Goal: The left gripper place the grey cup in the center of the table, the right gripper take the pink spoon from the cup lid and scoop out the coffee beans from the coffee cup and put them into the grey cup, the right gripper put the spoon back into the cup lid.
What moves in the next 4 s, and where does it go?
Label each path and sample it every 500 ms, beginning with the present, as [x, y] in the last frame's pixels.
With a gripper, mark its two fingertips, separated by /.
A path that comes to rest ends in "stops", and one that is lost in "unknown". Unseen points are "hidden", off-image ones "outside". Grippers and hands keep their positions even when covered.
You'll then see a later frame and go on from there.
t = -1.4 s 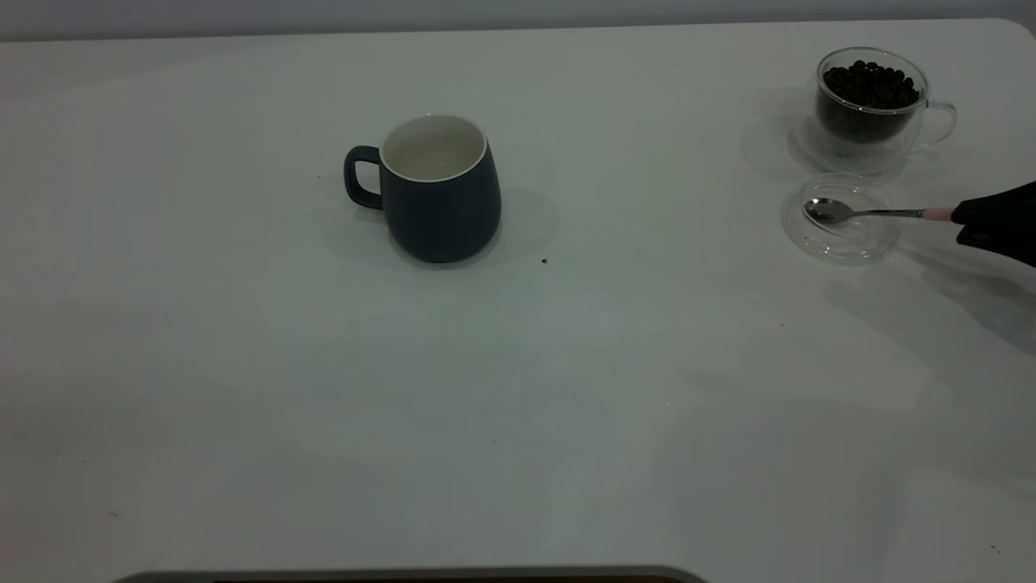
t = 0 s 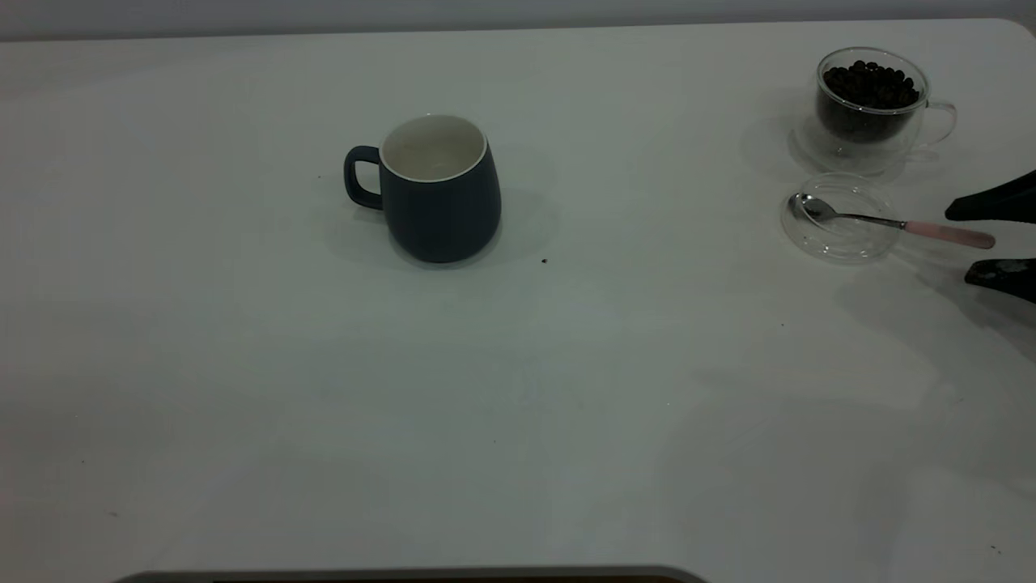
robot's right gripper: [900, 222]/[923, 280] [1003, 148]/outside outside outside stops

